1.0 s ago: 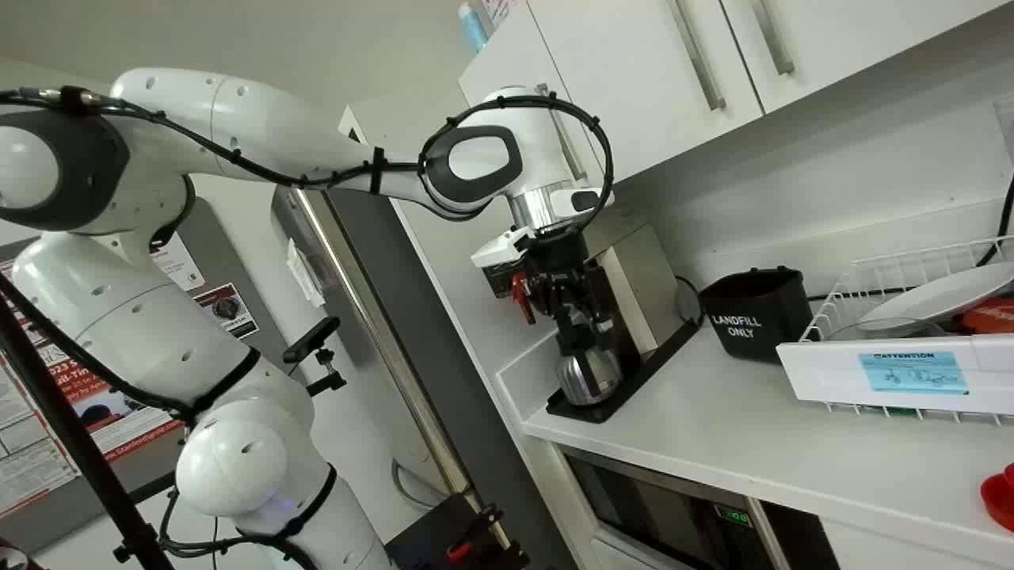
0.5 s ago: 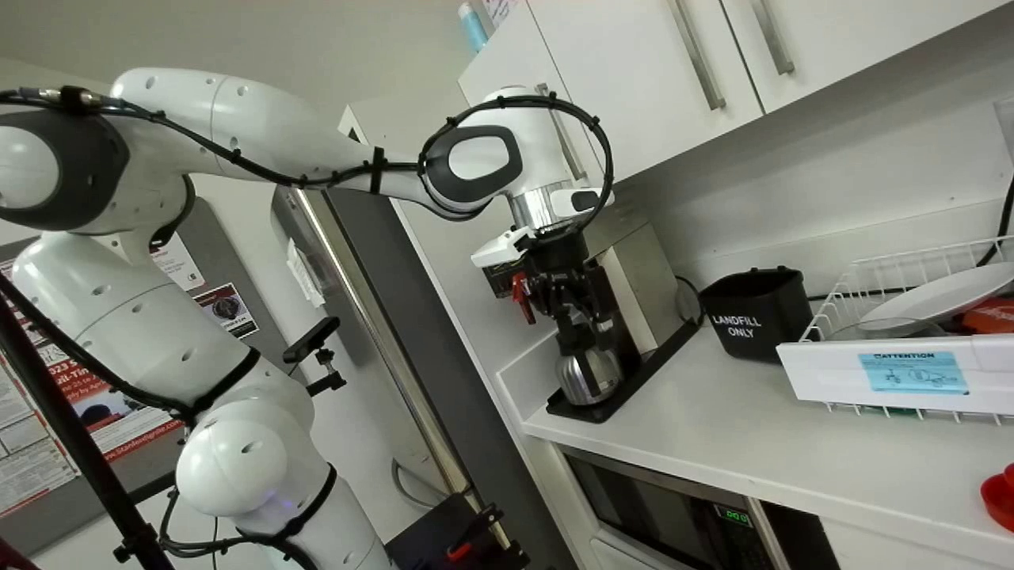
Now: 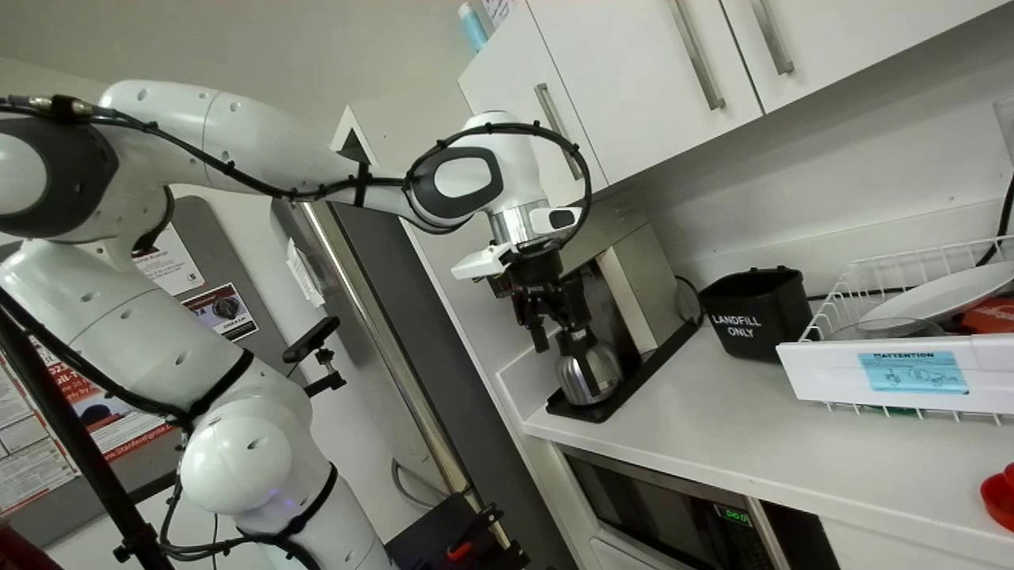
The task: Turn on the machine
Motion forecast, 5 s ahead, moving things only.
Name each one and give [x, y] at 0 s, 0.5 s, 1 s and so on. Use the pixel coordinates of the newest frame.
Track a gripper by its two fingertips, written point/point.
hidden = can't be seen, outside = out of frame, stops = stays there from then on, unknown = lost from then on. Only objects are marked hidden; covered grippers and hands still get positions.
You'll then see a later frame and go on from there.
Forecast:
gripper: [581, 355]/[546, 351] [518, 343]/[487, 341] [517, 344]/[486, 342] [488, 356]/[464, 358] [484, 355]/[461, 356] [472, 342]/[453, 345] [469, 316]/[464, 317] [481, 304]/[481, 304] [487, 298]/[486, 298] [488, 289]/[488, 289] [493, 290]/[492, 290]

